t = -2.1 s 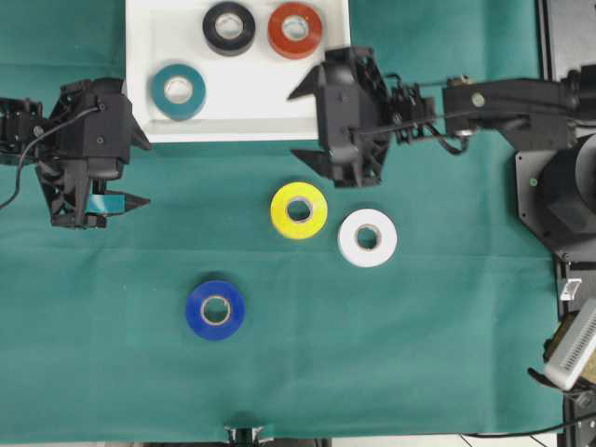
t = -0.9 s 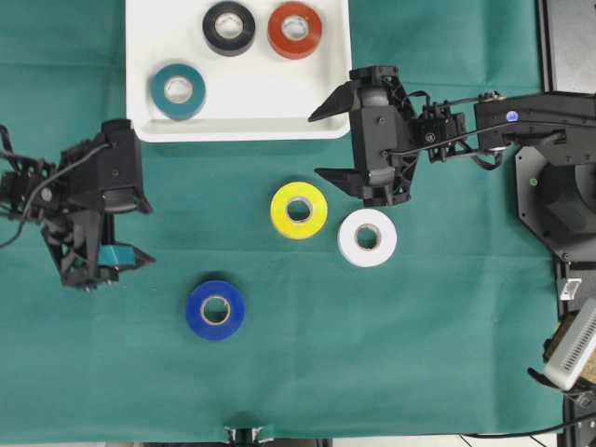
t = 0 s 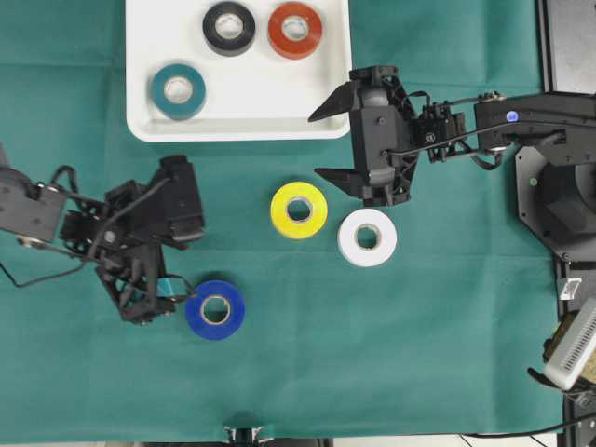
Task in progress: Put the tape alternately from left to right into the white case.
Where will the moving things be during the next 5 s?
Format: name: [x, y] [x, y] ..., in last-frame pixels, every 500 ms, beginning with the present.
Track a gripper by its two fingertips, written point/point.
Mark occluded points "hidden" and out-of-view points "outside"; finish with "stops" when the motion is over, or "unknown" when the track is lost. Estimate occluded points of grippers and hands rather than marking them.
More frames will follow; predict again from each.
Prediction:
blue tape roll: [215, 310] [215, 310] [215, 310] [215, 309] [216, 304] [212, 303] [203, 303] [212, 246] [222, 183] [229, 131] [235, 81]
robot's left gripper: [186, 240]/[196, 297] [197, 250]/[211, 306] [203, 254]/[217, 308] [208, 255]/[222, 310] [209, 274]/[213, 289] [210, 274]/[213, 290] [201, 274]/[204, 291] [211, 224]/[215, 240] [218, 139]/[223, 154] [224, 71]/[231, 86] [229, 54]/[235, 69]

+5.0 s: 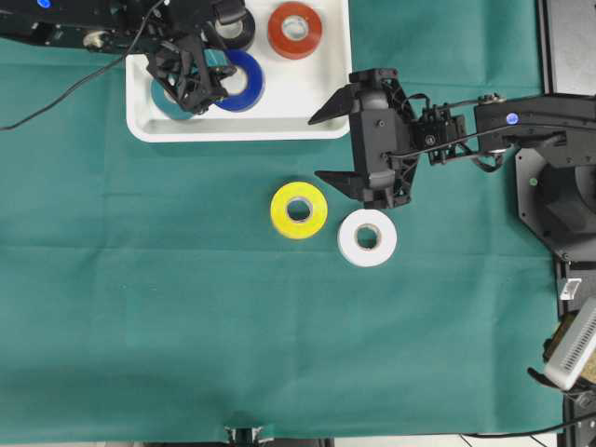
robot's left gripper: [229, 54]/[235, 69] [225, 39]/[242, 82] [221, 36]/[243, 90] [212, 79]/[226, 138] [195, 127]/[200, 191] [195, 131]/[199, 195] stops
robot's right gripper: [319, 179]/[316, 122] [319, 179]/[317, 122] [319, 179]/[317, 122] [319, 179]/[317, 122] [319, 179]/[317, 122] [327, 186]/[323, 130] [363, 205]/[356, 148] [375, 228]/[363, 173] [369, 243]/[359, 190] [362, 243]/[353, 191] [361, 239]/[353, 188]

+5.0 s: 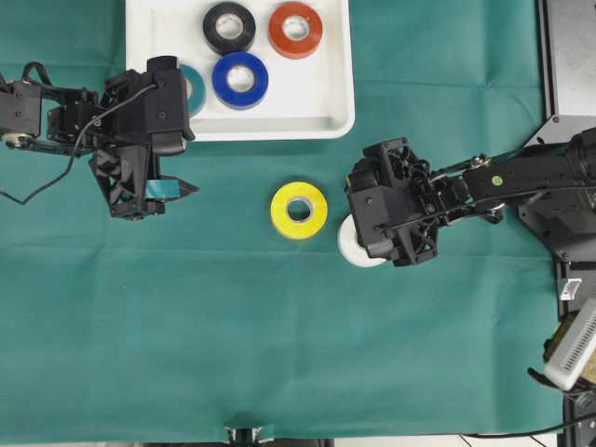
white tape roll: [367, 237] [359, 231] [353, 225] [347, 218] [329, 180] [314, 122] [308, 87] [301, 81] stops
robot's right gripper: [361, 239]/[353, 188] [355, 217]/[354, 211] [351, 217]/[350, 210] [346, 209]/[345, 202] [328, 165]/[328, 158] [311, 101]/[311, 94] [308, 67]/[309, 61] [305, 71]/[307, 58] [305, 96]/[314, 37] [305, 97]/[314, 37] [327, 123]/[332, 62]

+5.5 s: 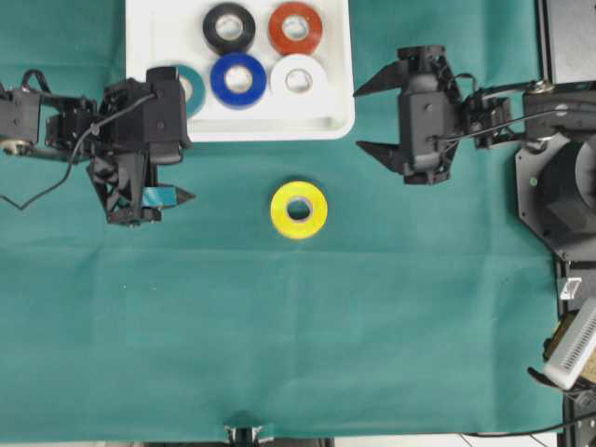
yellow tape roll: [299, 210] [299, 210] [299, 210] [299, 210] [299, 210] [299, 210] [299, 211] [297, 210] [291, 202] [266, 169] [235, 124]
robot's left gripper: [192, 139]/[194, 203] [201, 146]/[202, 211] [250, 191]/[237, 255] [280, 201]/[266, 264] [298, 216]/[281, 276] [303, 204]/[288, 262] [303, 207]/[289, 262] [298, 226]/[294, 241] [297, 221]/[293, 236] [274, 201]/[270, 218] [248, 137]/[247, 153]

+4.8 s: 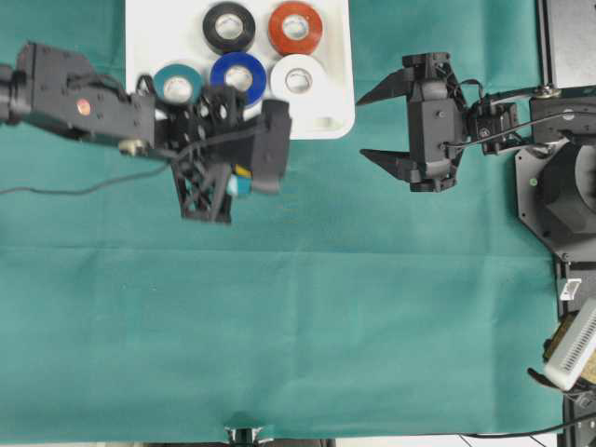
yellow tape roll: [250, 149] [211, 90] [183, 50] [174, 34] stops
robot's left gripper: [260, 163]/[258, 179] [214, 103]/[215, 120] [190, 46]/[193, 61] [184, 38]/[188, 53] [175, 20]/[190, 78] [175, 33]/[188, 92] [181, 83]/[183, 147] [175, 128]/[169, 192] [172, 132]/[167, 197] [172, 130]/[167, 196] [157, 126]/[151, 193]
robot's right gripper: [365, 160]/[365, 98] [364, 160]/[364, 98] [365, 160]/[365, 98] [365, 160]/[365, 98] [364, 160]/[364, 98] [365, 160]/[365, 98] [364, 160]/[364, 98] [362, 162]/[361, 100] [361, 169]/[359, 107] [364, 170]/[362, 108] [377, 169]/[376, 106]

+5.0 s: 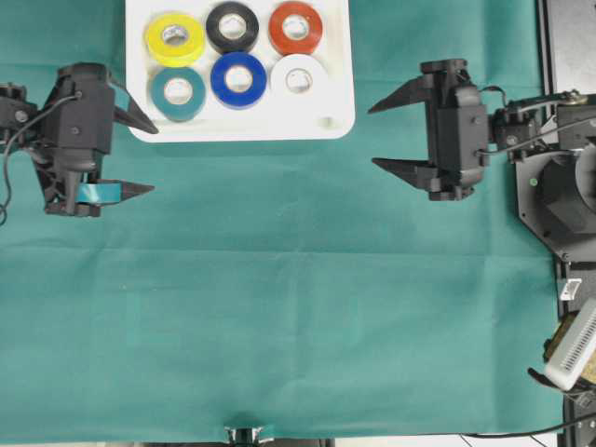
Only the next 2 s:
robot's left gripper: [157, 126]/[151, 193] [134, 120]/[128, 189] [108, 111]/[106, 181] [77, 106]/[75, 177] [47, 107]/[45, 178]
robot's right gripper: [377, 169]/[376, 106] [390, 170]/[389, 105] [413, 170]/[415, 105] [429, 171]/[432, 106] [433, 175]/[437, 112]

